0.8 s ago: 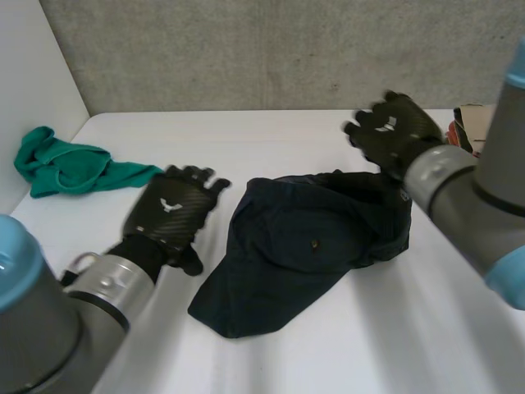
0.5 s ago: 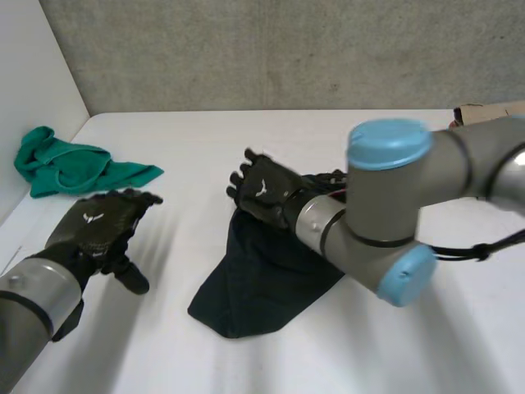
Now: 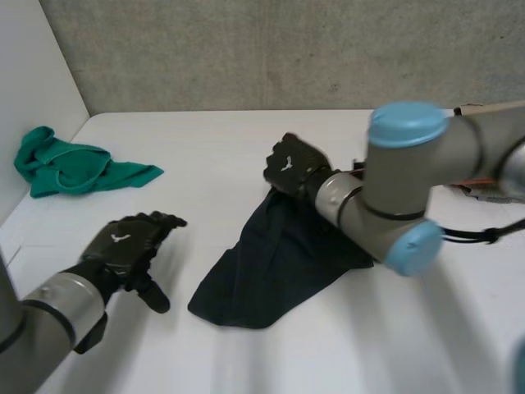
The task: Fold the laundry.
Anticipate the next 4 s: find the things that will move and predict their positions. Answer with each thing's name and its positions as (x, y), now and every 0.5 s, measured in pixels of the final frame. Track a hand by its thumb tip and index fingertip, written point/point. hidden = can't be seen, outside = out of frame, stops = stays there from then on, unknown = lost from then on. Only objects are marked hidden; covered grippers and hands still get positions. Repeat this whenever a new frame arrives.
dark navy shorts: (294, 248) (336, 218) (287, 37) (260, 169) (241, 229) (256, 74) (262, 195) (262, 233) (261, 272)
left robot hand: (164, 308)/(185, 223) (218, 276)/(231, 257) outside outside (148, 277)/(158, 259) outside (189, 232)/(199, 210) (176, 284)/(186, 263) (162, 336)/(173, 316)
right robot hand: (279, 189)/(269, 180) (341, 146)/(331, 133) outside outside (344, 279)/(331, 265) outside (336, 226)/(324, 208) (354, 269)/(343, 253) (372, 313)/(362, 298)

